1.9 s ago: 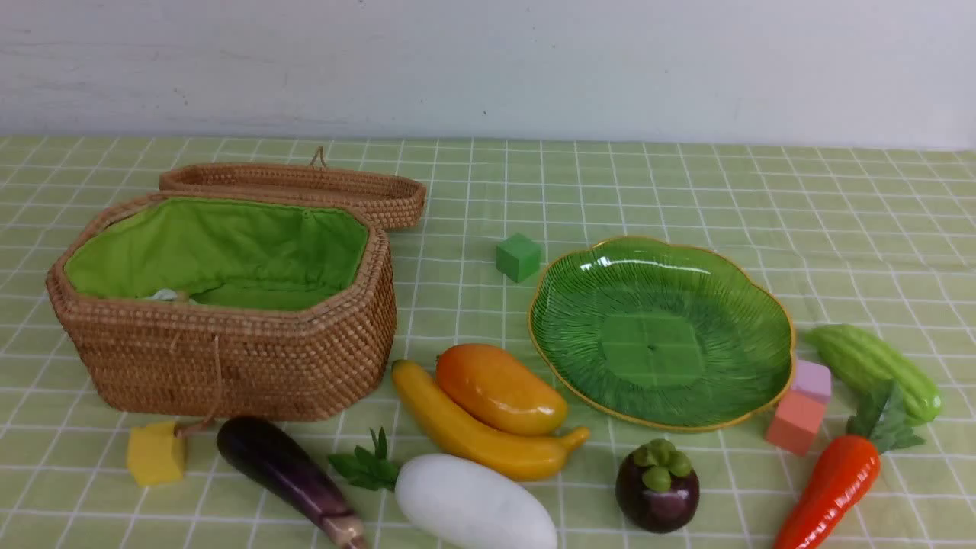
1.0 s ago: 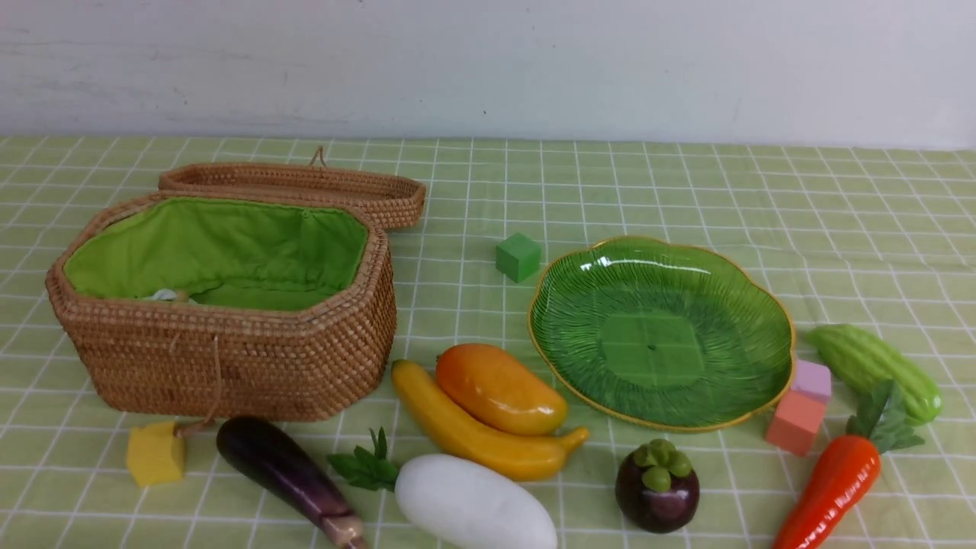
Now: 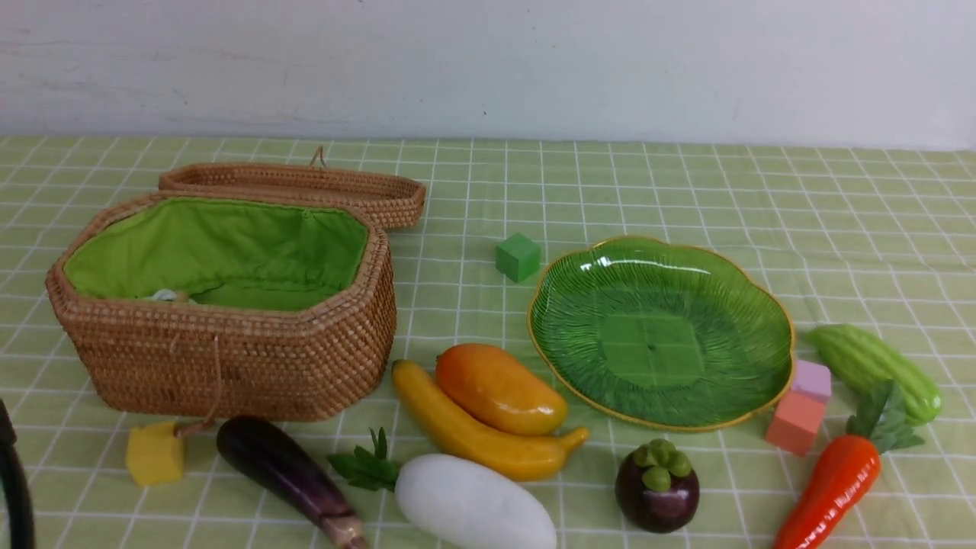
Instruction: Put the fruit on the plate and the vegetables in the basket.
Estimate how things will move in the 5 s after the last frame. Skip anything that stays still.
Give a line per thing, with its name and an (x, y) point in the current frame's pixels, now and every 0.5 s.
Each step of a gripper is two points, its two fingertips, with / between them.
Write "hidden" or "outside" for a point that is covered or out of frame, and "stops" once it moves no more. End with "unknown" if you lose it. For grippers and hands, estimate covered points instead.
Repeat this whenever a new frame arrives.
purple eggplant: (290, 477) (290, 477) (290, 477) (286, 478) (283, 479) (271, 473) (225, 437) (186, 378) (196, 329) (205, 280) hidden
robot's left gripper: outside (80, 456)/(80, 456) (262, 475)/(262, 475) (271, 491)/(359, 476) (273, 481)/(348, 472) (261, 518)/(318, 513) (225, 530)/(273, 528) (139, 377)/(191, 399) (149, 192)/(176, 231) (128, 173)/(158, 237) (150, 249)/(188, 273)

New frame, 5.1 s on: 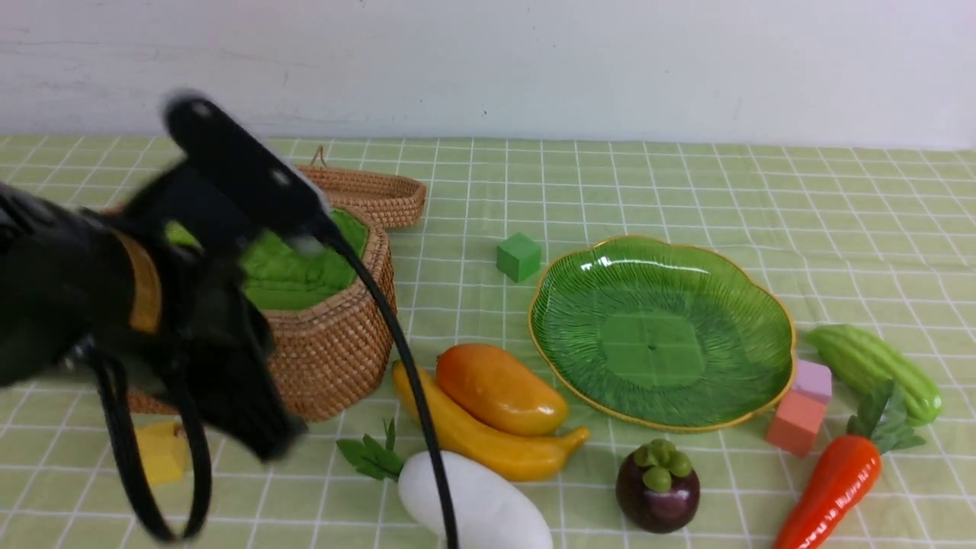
white radish with green leaves: (461, 497) hidden hidden hidden (430, 454) (236, 218) (253, 281) (253, 290) hidden (253, 290) (253, 290)
robot's left gripper: (249, 340)/(255, 346) (501, 498)/outside (497, 512)/outside (484, 517)/outside (463, 426)/(457, 505) (265, 176)/(284, 237) (224, 151)/(262, 232) (416, 359)/(417, 388) (481, 450)/(460, 521) (493, 432)/(475, 494) (508, 425)/(489, 483)
robot's right gripper: outside outside outside outside outside (972, 303)/outside outside outside outside outside outside

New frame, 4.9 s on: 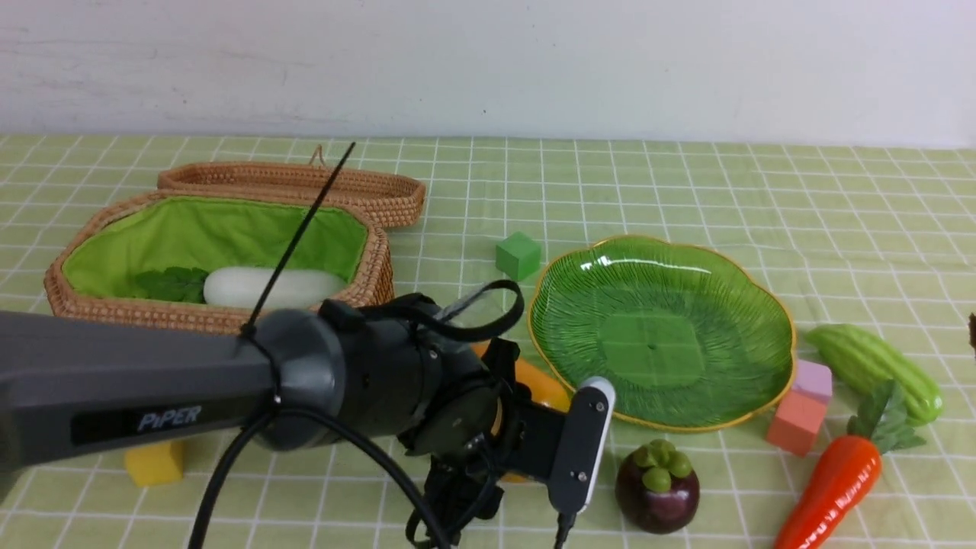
yellow banana: (480, 438) (477, 447) (476, 456) (525, 403) (647, 265) (680, 339) (666, 363) stops
orange mango: (508, 386) (499, 389) (499, 389) (499, 389) (499, 389) (499, 389) (499, 389) (499, 389) (467, 395) (441, 407) (422, 421)
robot's left gripper: (507, 432)/(488, 491) (476, 432)/(460, 485) (487, 458)/(472, 499) (509, 394)/(501, 443) (672, 259)/(683, 297) (688, 253)/(711, 326) (627, 273)/(631, 276) (500, 362)/(505, 396) (528, 382)/(518, 449) (504, 416)/(501, 468) (484, 371)/(489, 447)
robot's right gripper: outside outside outside (974, 347)/outside outside outside outside outside outside stops

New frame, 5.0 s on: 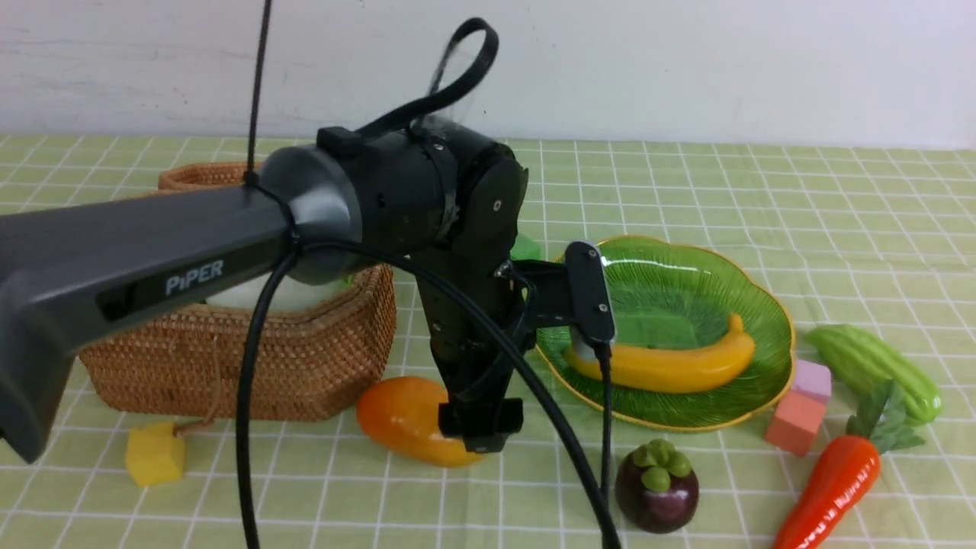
orange mango: (422, 421) (425, 422) (444, 410) (530, 345) (616, 281) (655, 292) (671, 296) (661, 291) stops
robot's left gripper: (484, 371)/(489, 447) (461, 403)/(450, 471) (459, 399)/(452, 462) (599, 236)/(625, 298) (631, 239)/(660, 299) (628, 225)/(658, 288) (569, 223)/(600, 254) (379, 279)/(379, 279) (161, 536)/(161, 536) (196, 430)/(196, 430) (203, 435)/(203, 435)
robot's right gripper: outside outside outside outside outside outside outside (934, 368)/(952, 360) (718, 447)/(738, 439) (611, 498)/(693, 484) (599, 508)/(666, 495)

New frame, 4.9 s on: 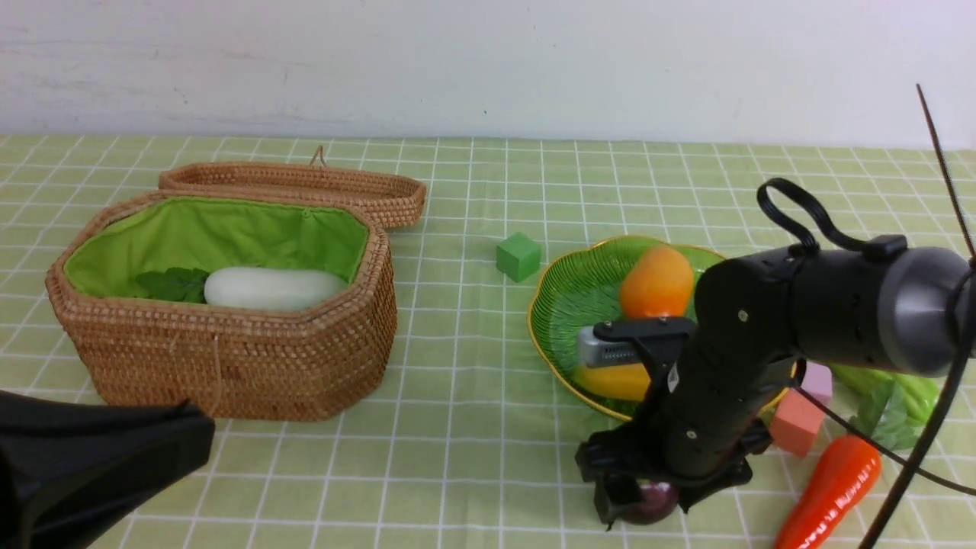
orange mango: (657, 290) (657, 290) (657, 290) (657, 290) (657, 290) (657, 290) (661, 290) (668, 292) (677, 290) stops
dark purple mangosteen: (644, 482) (637, 474) (647, 491) (649, 495) (651, 499) (665, 505) (625, 369) (608, 306) (611, 293) (612, 286) (610, 284)
robot's left gripper: (203, 433)/(203, 433) (206, 459)/(206, 459) (203, 479)/(203, 479) (202, 483)/(203, 484) (201, 483)/(203, 485) (201, 484)/(203, 487) (204, 458)/(207, 461) (204, 459)/(208, 464) (203, 461)/(208, 467) (200, 480)/(204, 487) (198, 480)/(204, 489)
robot's right gripper: (600, 512)/(670, 499) (597, 503)/(663, 492) (605, 519)/(674, 508) (608, 503)/(688, 493) (601, 505)/(678, 496) (612, 519)/(680, 505) (566, 307)/(626, 285) (571, 320)/(640, 302) (741, 276)/(774, 266) (822, 471)/(885, 492) (764, 497)/(847, 522)

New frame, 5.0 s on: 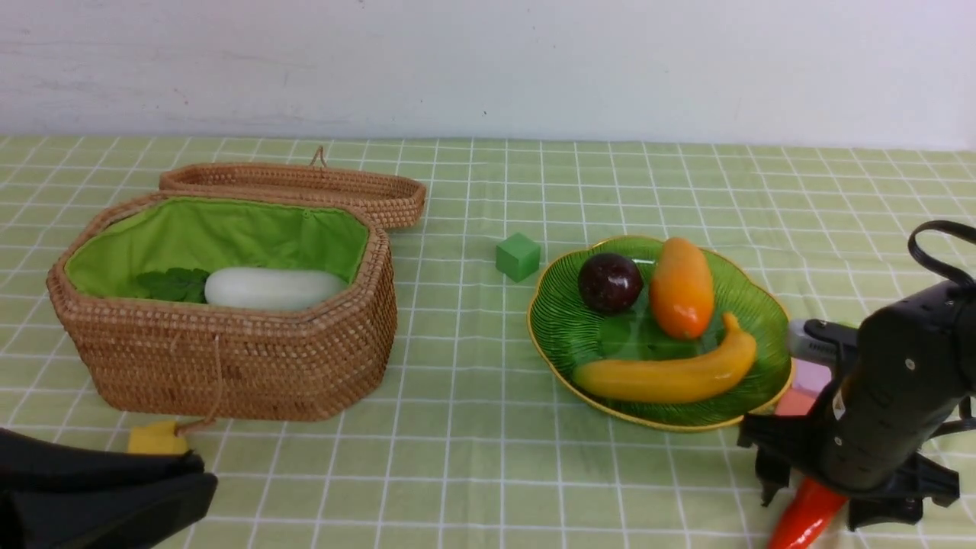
orange carrot with green leaves: (833, 479) (836, 485) (881, 500) (714, 296) (259, 137) (210, 146) (182, 187) (217, 290) stops
lilac cube: (810, 386) (808, 390) (833, 404) (836, 406) (836, 406) hidden hidden hidden (836, 406) stops
robot's left gripper: (198, 480)/(204, 489) (220, 508)/(225, 519) (222, 522)/(227, 533) (92, 412)/(100, 419) outside outside outside outside (19, 456)/(25, 465) (119, 523)/(122, 536) (127, 523)/(130, 536)
robot's right gripper: (764, 497)/(847, 522) (781, 504)/(824, 517) (844, 539)/(893, 547) (674, 339)/(715, 334) (247, 186)/(290, 165) (185, 206)/(225, 184) (182, 209)/(215, 182) (204, 232)/(268, 175) (448, 102)/(448, 102) (887, 262)/(889, 262) (889, 345)/(929, 342)

